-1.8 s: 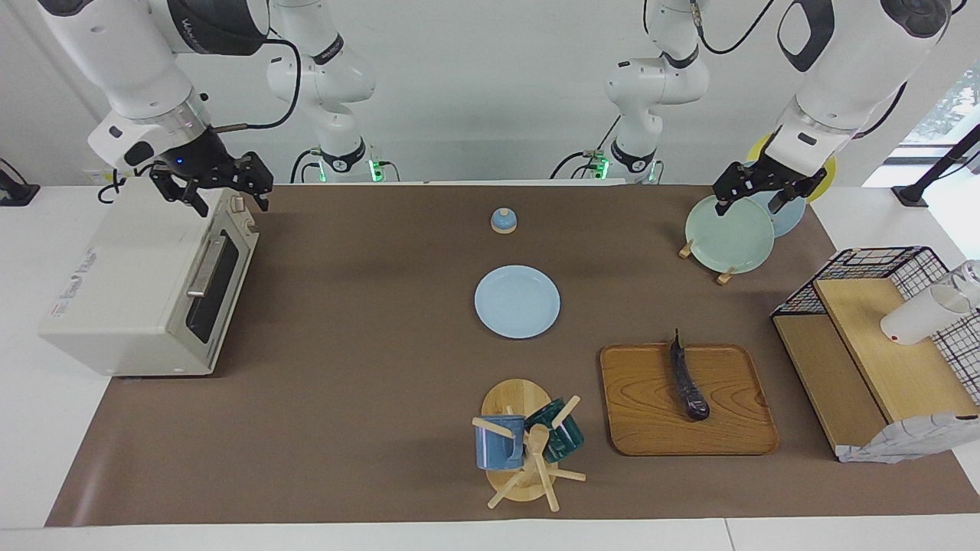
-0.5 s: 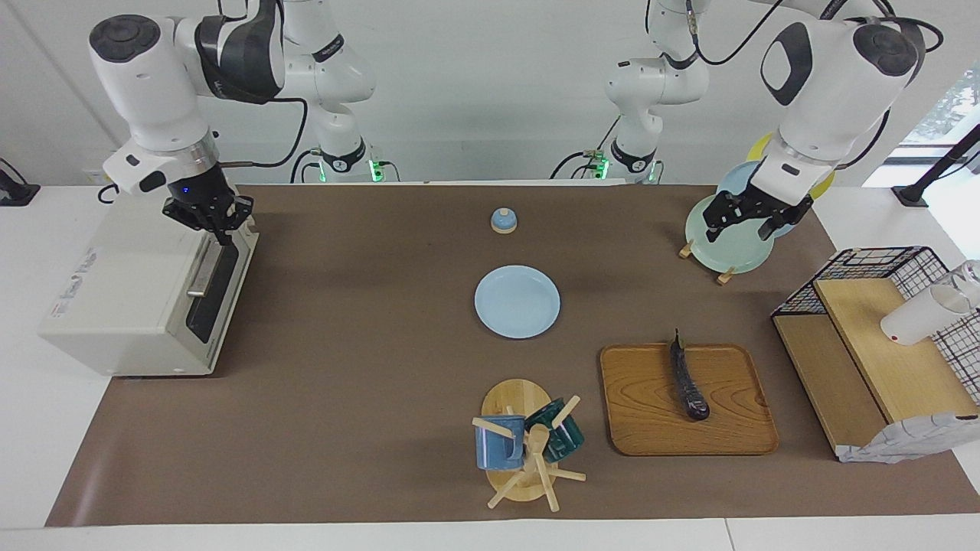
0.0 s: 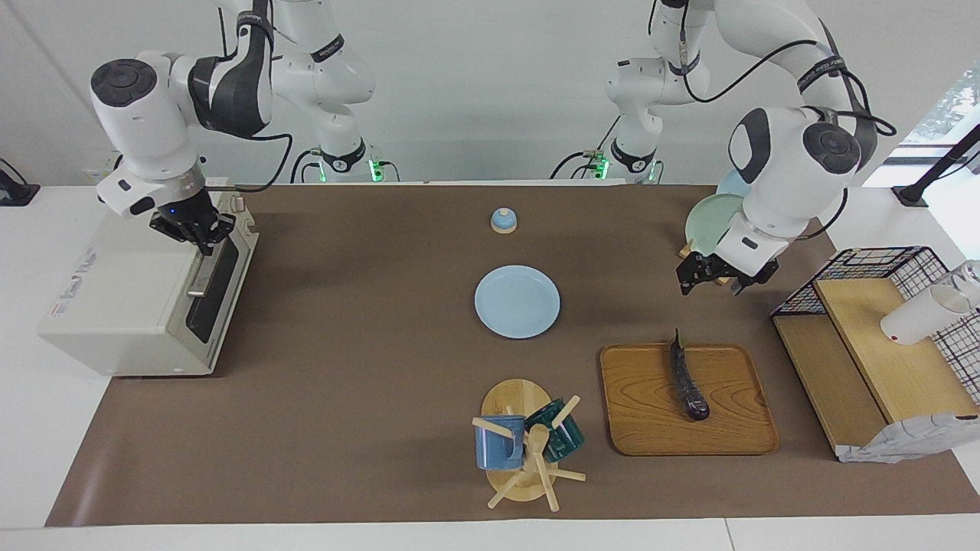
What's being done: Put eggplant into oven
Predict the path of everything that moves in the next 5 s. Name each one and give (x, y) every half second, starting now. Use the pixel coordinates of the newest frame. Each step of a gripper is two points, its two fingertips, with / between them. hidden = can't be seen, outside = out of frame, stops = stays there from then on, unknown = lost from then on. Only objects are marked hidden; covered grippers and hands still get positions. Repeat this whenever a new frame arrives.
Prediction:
dark purple eggplant: (688, 381) (688, 381) (688, 381) (688, 381) (688, 381) (686, 378) (672, 358) (628, 320) (559, 298) (518, 288) (517, 290)
oven door with glass window: (216, 285) (216, 285) (226, 289) (242, 298) (259, 308) stops
robot's left gripper: (688, 292)/(734, 291) (675, 322)/(719, 325) (665, 344)/(707, 347) (658, 357)/(697, 361) (666, 361)/(687, 362) (668, 361)/(680, 362) (662, 336)/(673, 337) (613, 297)/(624, 297) (525, 279)/(536, 279) (502, 272)/(513, 273) (498, 272)/(529, 275)
robot's right gripper: (207, 252)/(207, 252) (209, 257)/(209, 257) (218, 259)/(219, 259) (283, 287)/(284, 287) (307, 311)/(307, 311) (309, 312)/(309, 312) (334, 306)/(334, 306) (349, 301)/(349, 301) (349, 299)/(365, 296) stops

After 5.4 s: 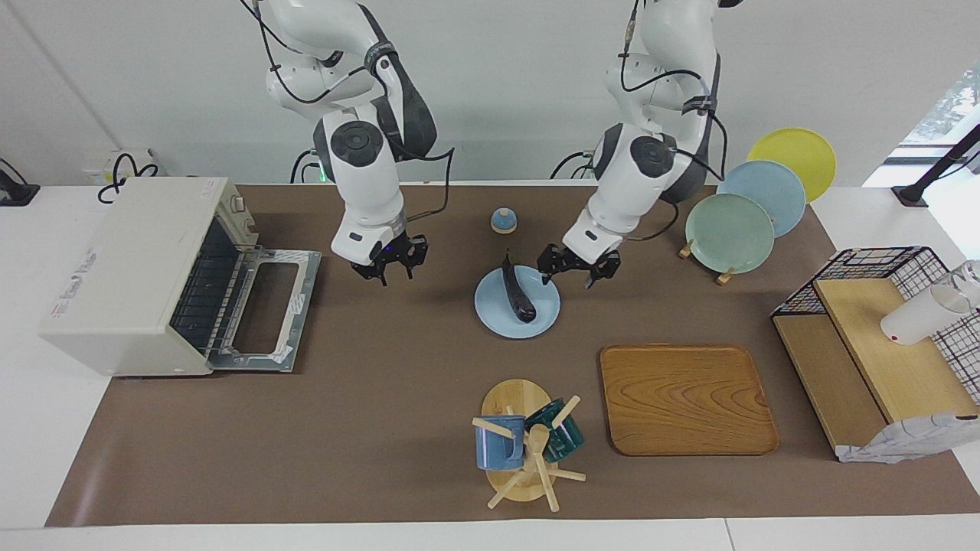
dark purple eggplant: (516, 291) (516, 291) (516, 291) (516, 291) (513, 290) (495, 286) (397, 273) (318, 262) (256, 276) (198, 295) (196, 294)
light blue plate: (518, 302) (518, 302) (518, 302) (518, 302) (515, 301) (501, 299) (395, 283) (314, 269) (254, 279) (199, 295) (198, 295)
robot's left gripper: (545, 284)/(584, 287) (618, 299)/(657, 302) (680, 300)/(717, 304) (690, 291)/(729, 295) (703, 264)/(746, 269) (718, 232)/(765, 235) (720, 218)/(769, 217) (727, 202)/(778, 201) (726, 202)/(777, 202) (726, 202)/(777, 202) (721, 193)/(774, 194)
robot's right gripper: (383, 284)/(406, 278) (474, 256)/(501, 249) (557, 285)/(577, 278) (553, 295)/(567, 290) (546, 296)/(559, 291) (538, 288)/(539, 288) (444, 281)/(445, 281) (361, 266)/(362, 267) (284, 284)/(285, 284) (239, 286)/(240, 286) (237, 288)/(242, 288)

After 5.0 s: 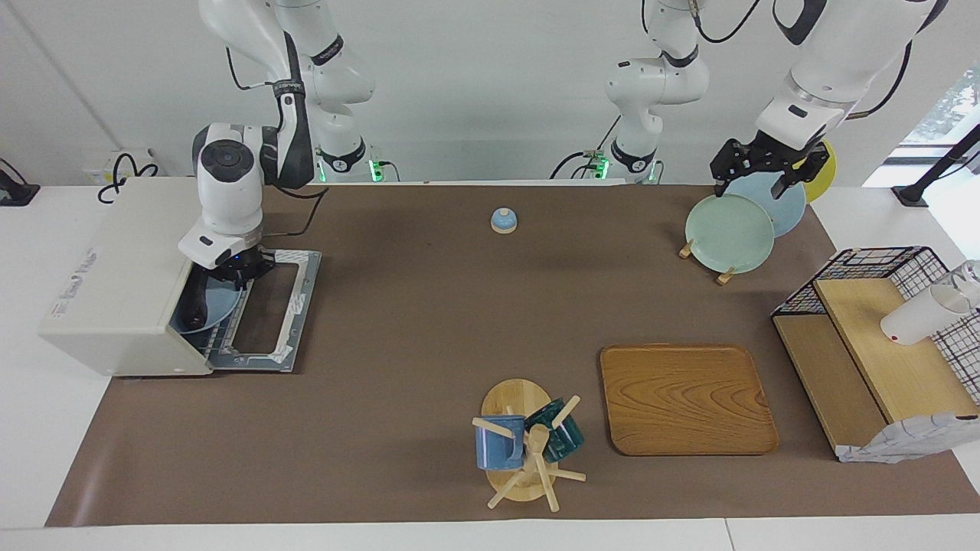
oven door with glass window: (266, 309) (266, 309) (266, 309) (266, 309) (263, 308) (244, 299) (220, 288) stops
robot's right gripper: (237, 288)/(241, 288) (249, 281)/(267, 280) (317, 307)/(317, 307) (316, 317)/(316, 317) (309, 312)/(309, 312) (275, 286)/(276, 286) (227, 270)/(227, 270) (214, 250)/(234, 244) (200, 235)/(256, 225) (210, 230)/(266, 220) (200, 225)/(257, 218)

